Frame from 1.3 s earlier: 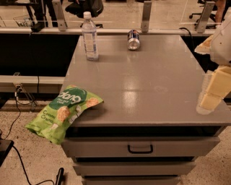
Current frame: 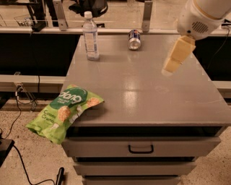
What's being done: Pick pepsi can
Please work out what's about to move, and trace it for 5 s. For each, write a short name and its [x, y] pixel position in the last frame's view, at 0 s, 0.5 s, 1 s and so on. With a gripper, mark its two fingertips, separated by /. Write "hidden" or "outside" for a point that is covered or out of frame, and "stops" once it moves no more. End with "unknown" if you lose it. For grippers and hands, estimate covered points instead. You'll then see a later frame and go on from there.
robot gripper: [166, 73]/[176, 24] [152, 62]/[169, 21] [148, 60]/[166, 21] [141, 56]/[160, 22] [133, 52]/[154, 24] [128, 49]/[150, 24] [128, 46]/[151, 23] [127, 44]/[150, 23] [128, 46]/[151, 25] [129, 48]/[151, 29] [128, 50]/[150, 31]

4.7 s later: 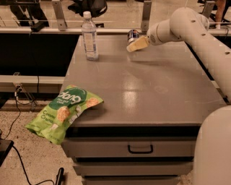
blue pepsi can: [134, 40] [134, 40] [134, 40] [134, 40] [134, 40] [134, 40] [134, 40] [131, 39] [130, 39] [132, 37] [133, 34]
robot gripper: [129, 49]/[151, 30] [127, 50]/[149, 32] [123, 50]/[145, 33] [122, 50]/[144, 34] [120, 51]/[143, 35] [119, 51]/[142, 35] [118, 51]/[141, 35] [122, 48]/[139, 38] [124, 46]/[137, 39] [127, 44]/[139, 38] [129, 41]/[140, 35]

